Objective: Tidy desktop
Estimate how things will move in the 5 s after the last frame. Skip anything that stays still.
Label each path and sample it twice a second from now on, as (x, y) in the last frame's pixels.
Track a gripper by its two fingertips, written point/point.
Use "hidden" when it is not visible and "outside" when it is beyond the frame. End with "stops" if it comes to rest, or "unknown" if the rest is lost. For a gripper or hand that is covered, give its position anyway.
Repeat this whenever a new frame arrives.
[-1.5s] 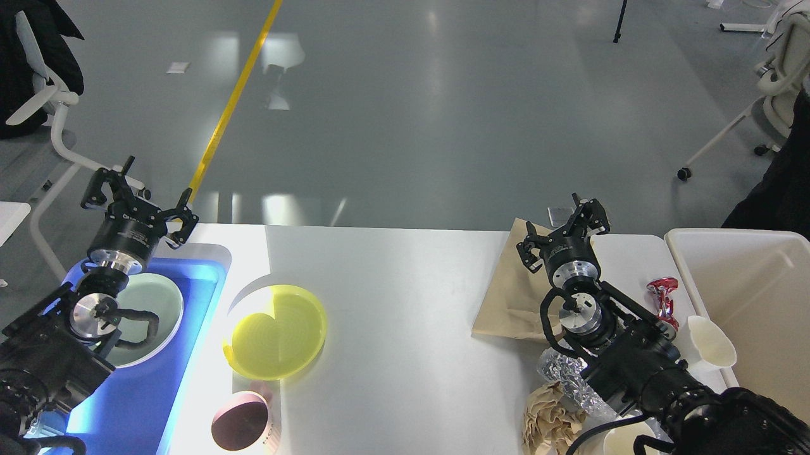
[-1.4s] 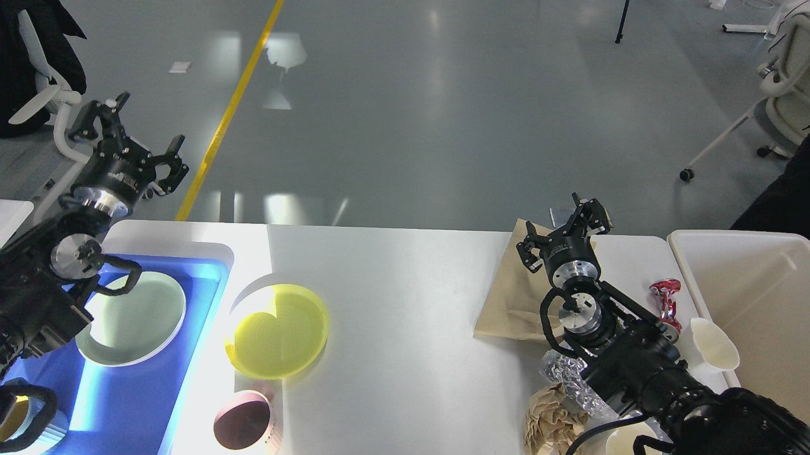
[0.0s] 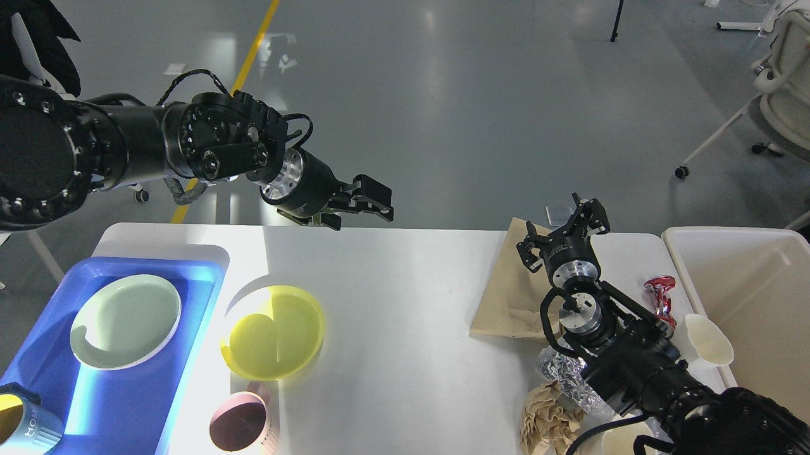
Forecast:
robot's left gripper: (381, 205)/(332, 215) (376, 186)/(326, 195) (374, 197)/(325, 207) (372, 206)/(323, 217) (363, 274)/(311, 281) (260, 394)/(205, 374) (237, 417)/(185, 392) (236, 420)/(188, 394) (216, 427)/(199, 418) (216, 434)/(201, 425) (215, 434)/(215, 434)

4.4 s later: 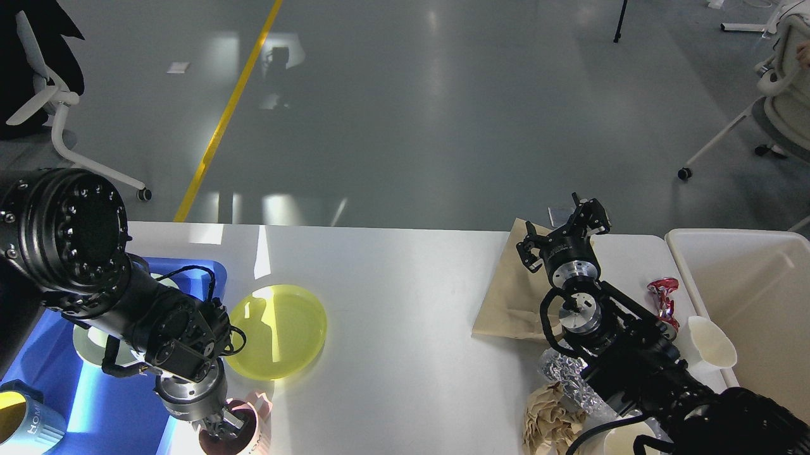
pink mug: (235, 428) (238, 431) (243, 432) (249, 375) (217, 280) (141, 304) (80, 406) (87, 412) (101, 418) (106, 425) (105, 426)
robot's left gripper: (214, 434)/(199, 425) (215, 434)/(213, 433) (219, 431)/(219, 431) (230, 385)/(230, 385) (216, 228)/(216, 228) (92, 342)/(92, 342) (50, 409)/(50, 409) (60, 415)/(58, 415) (90, 424)/(69, 424) (107, 422)/(40, 419) (156, 262)/(92, 263)

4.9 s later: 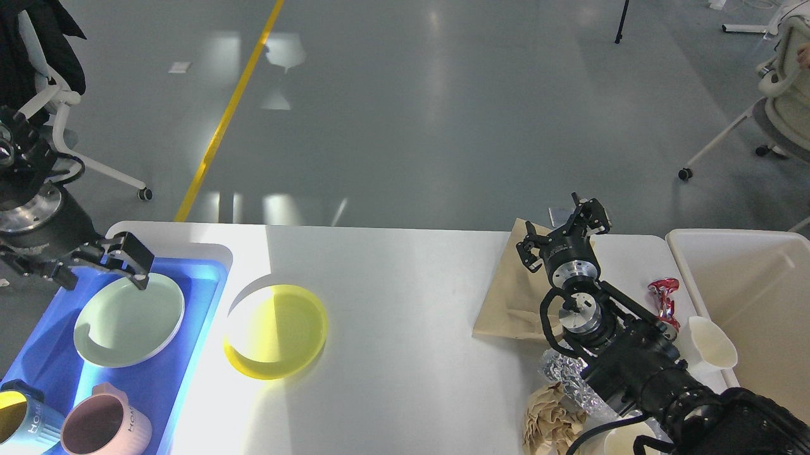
yellow plate: (275, 332) (275, 332) (275, 332) (275, 332) (275, 332) (275, 332) (275, 332) (275, 332) (281, 337) (276, 328) (218, 303)
robot's left gripper: (138, 293)/(71, 293) (207, 313)/(148, 329) (239, 364)/(191, 391) (257, 367)/(219, 396) (251, 368)/(222, 390) (245, 363)/(227, 377) (243, 368)/(232, 377) (238, 374)/(234, 378) (234, 378)/(234, 378) (230, 352)/(230, 352) (152, 247)/(152, 247)

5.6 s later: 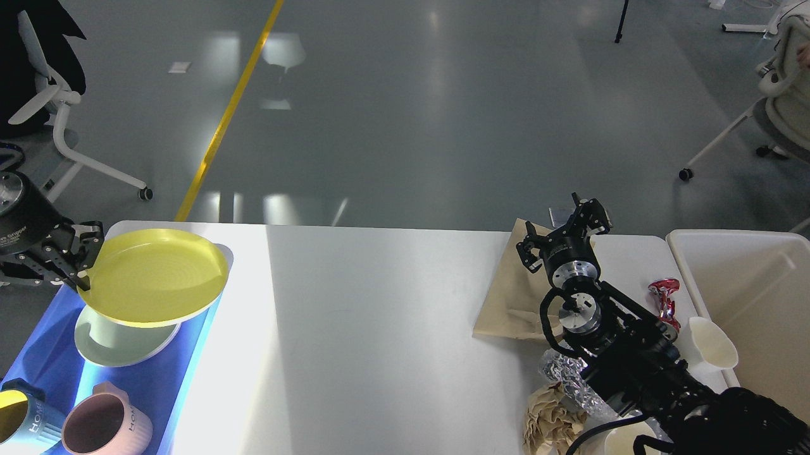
yellow plate: (153, 276) (143, 290) (139, 289) (127, 296) (120, 305) (123, 311) (126, 317) stops
robot's left gripper: (79, 287)/(79, 287) (79, 303)/(79, 303) (74, 318)/(74, 318) (65, 336)/(65, 336) (68, 345)/(67, 346) (70, 342)/(58, 355) (89, 336)/(51, 374) (135, 307)/(92, 353) (191, 280)/(152, 324) (224, 260)/(209, 311) (200, 205)/(225, 247)

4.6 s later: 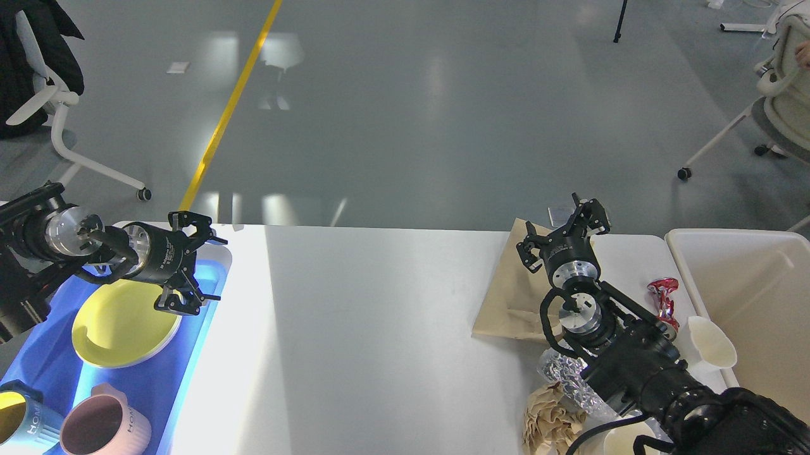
robot's left gripper: (224, 250)/(217, 300) (194, 204)/(221, 244) (169, 185)/(204, 221) (194, 176)/(237, 205) (253, 186)/(295, 210) (246, 189)/(288, 216) stops
robot's right gripper: (574, 197)/(533, 223) (574, 197)/(533, 222) (574, 196)/(533, 222) (574, 196)/(533, 222) (574, 196)/(533, 222) (574, 196)/(533, 222) (574, 196)/(533, 222) (574, 197)/(533, 223) (573, 197)/(533, 223) (652, 58)/(611, 101) outside/(684, 44)

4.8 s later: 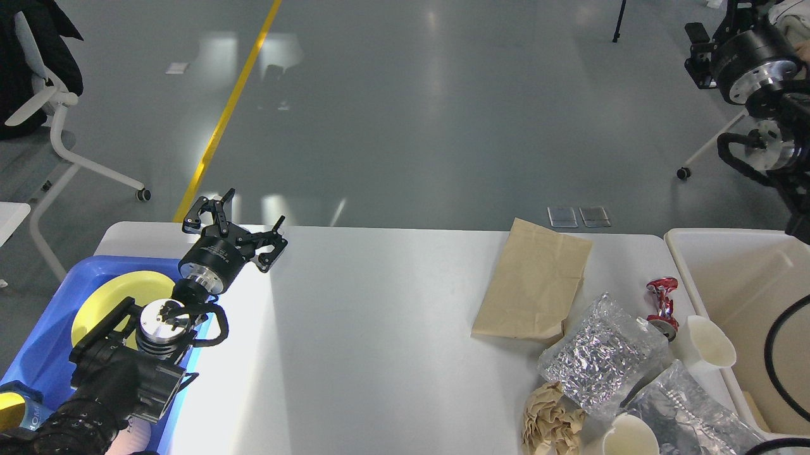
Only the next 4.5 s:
robot's right gripper: outside/(697, 17) (610, 142)/(647, 168) (549, 198)/(596, 224) (547, 276)/(604, 297) (546, 267)/(602, 289) (542, 265)/(598, 284) (534, 268)/(589, 287) (555, 273)/(608, 293) (593, 272)/(646, 293) (564, 272)/(614, 288)

